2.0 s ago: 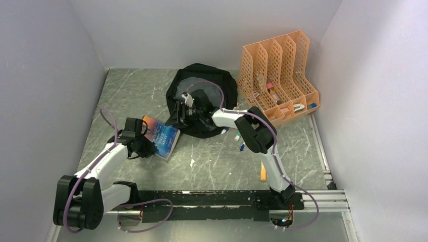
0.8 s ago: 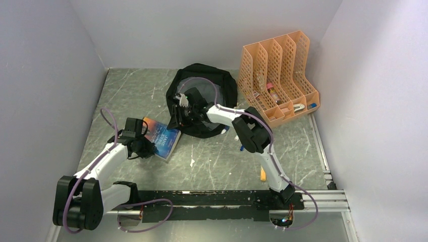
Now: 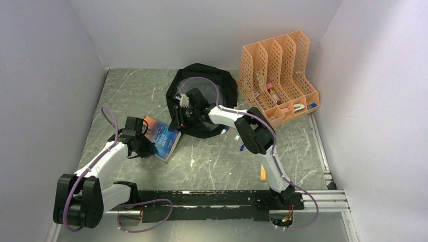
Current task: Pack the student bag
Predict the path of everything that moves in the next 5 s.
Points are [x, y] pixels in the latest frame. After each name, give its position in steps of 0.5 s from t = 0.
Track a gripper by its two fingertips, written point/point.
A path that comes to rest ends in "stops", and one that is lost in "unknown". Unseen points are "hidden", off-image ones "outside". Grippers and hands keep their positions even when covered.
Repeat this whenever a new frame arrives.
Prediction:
blue and orange paperback book: [161, 138] [161, 138] [161, 138] [163, 138] [164, 138] [166, 127] [178, 84] [197, 61] [200, 63] stops
robot's left gripper: [155, 154]/[157, 152] [154, 155]/[157, 152] [155, 154]/[158, 151] [155, 154]/[158, 152] [156, 153]/[159, 151] [145, 123]/[156, 113] [146, 98]/[160, 89] [169, 88]/[176, 80] [188, 88]/[193, 80] [191, 82]/[196, 73] [192, 75]/[196, 66]
robot's right gripper: [168, 131]/[171, 131] [168, 134]/[171, 134] [169, 135]/[172, 135] [169, 138]/[173, 138] [167, 144]/[170, 144] [170, 133]/[173, 134] [186, 89]/[188, 91] [196, 69]/[197, 72] stops

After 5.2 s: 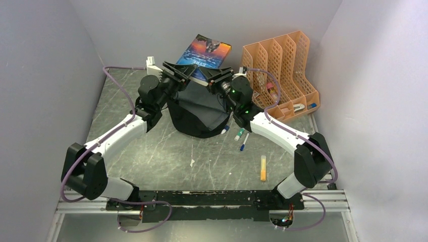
blue and orange paperback book: [203, 60] [201, 61] [180, 85] [159, 107] [151, 115] [150, 117] [149, 114] [155, 109] [163, 111] [170, 105] [172, 98]
black backpack with grey lining: [201, 100] [201, 100] [201, 100] [201, 100] [201, 100] [201, 100] [196, 100] [189, 103] [185, 105] [183, 106] [180, 108]
robot's left gripper: [194, 72]/[197, 65] [193, 72]/[195, 69] [175, 92]/[179, 90] [147, 113]/[152, 111] [146, 121]/[151, 119] [145, 122]/[150, 121] [143, 120]/[149, 119] [146, 112]/[152, 110] [154, 117]/[157, 114] [162, 109]/[165, 105] [169, 99]/[170, 95]
robot's right gripper: [199, 68]/[199, 72] [200, 72]/[201, 81] [208, 89]/[217, 92] [200, 111]/[209, 102] [203, 115]/[206, 101] [204, 101]/[206, 94] [196, 88]/[196, 88] [186, 94]/[186, 94] [185, 91]/[185, 91] [184, 86]/[184, 86] [180, 88]/[180, 88]

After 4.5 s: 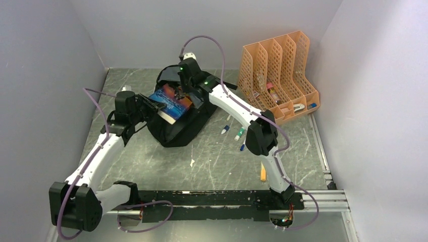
blue and orange paperback book: [170, 104] [173, 98] hidden hidden hidden hidden [179, 102] hidden hidden hidden hidden
robot's left gripper: [163, 107]/[165, 104] [170, 98]/[171, 94] [182, 93]/[183, 90] [185, 91]/[187, 88] [182, 100]/[190, 88] [170, 102]/[181, 91] [153, 120]/[168, 111] [137, 129]/[154, 120] [135, 135]/[151, 126] [139, 136]/[148, 132] [144, 134]/[144, 134]
robot's right gripper: [184, 86]/[184, 86] [180, 88]/[180, 88] [177, 90]/[177, 90] [178, 90]/[178, 90] [179, 88]/[179, 88] [182, 87]/[182, 87] [182, 95]/[182, 95] [175, 114]/[181, 107] [179, 98]/[187, 92] [190, 87]/[199, 82] [186, 93]/[194, 89]

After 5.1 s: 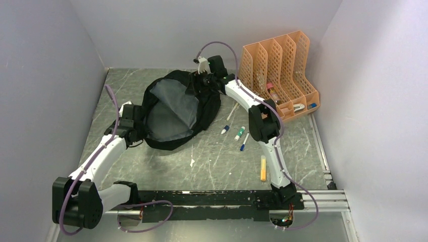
robot's left gripper: [144, 134]/[144, 134] [145, 133]/[145, 133] [145, 133]/[145, 133] [145, 133]/[145, 133] [142, 134]/[142, 134] [131, 131]/[142, 124] [151, 114]/[162, 112] [182, 120]/[192, 120] [187, 125]/[195, 125] [192, 124]/[196, 123] [193, 123]/[193, 123]
robot's right gripper: [186, 93]/[193, 89] [182, 94]/[189, 91] [180, 98]/[183, 96] [168, 116]/[171, 112] [169, 121]/[171, 117] [180, 123]/[187, 119] [203, 112]/[215, 114] [201, 120]/[213, 123] stops

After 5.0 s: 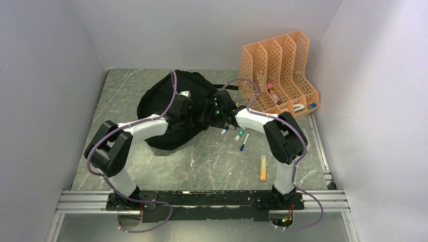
robot's left gripper: [193, 123]/[193, 123] [190, 125]/[190, 125] [174, 127]/[174, 127] [150, 125]/[150, 125] [148, 118]/[148, 118] [149, 120]/[149, 120] [151, 124]/[151, 124] [151, 124]/[151, 124] [150, 127]/[150, 127] [137, 121]/[137, 121] [131, 115]/[131, 115]
robot's right gripper: [198, 120]/[210, 125] [203, 123]/[205, 124] [206, 123]/[206, 123] [207, 122]/[207, 122] [207, 116]/[214, 118] [178, 129]/[183, 121] [160, 135]/[160, 121] [161, 136]/[160, 130] [164, 136]/[164, 135] [169, 139]/[169, 139] [175, 148]/[175, 148]

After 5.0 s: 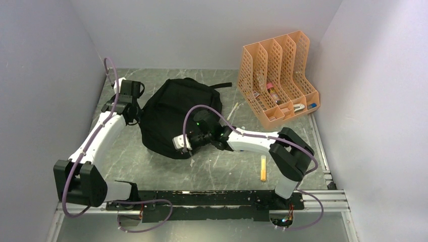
robot's left gripper: [132, 114]/[132, 114] [139, 109]/[139, 109] [137, 106]/[137, 106] [142, 111]/[142, 111] [147, 111]/[147, 111] [148, 111]/[148, 111] [149, 106]/[149, 106] [150, 101]/[150, 101] [153, 102]/[154, 102] [126, 89]/[140, 84] [153, 92]/[164, 91]
robot's right gripper: [176, 150]/[176, 150] [179, 154]/[179, 154] [175, 158]/[174, 148] [152, 133]/[160, 123] [147, 134]/[156, 128] [147, 130]/[147, 130] [150, 137]/[150, 137] [151, 143]/[151, 143] [152, 142]/[153, 141] [159, 133]/[164, 127] [211, 105]/[219, 106]

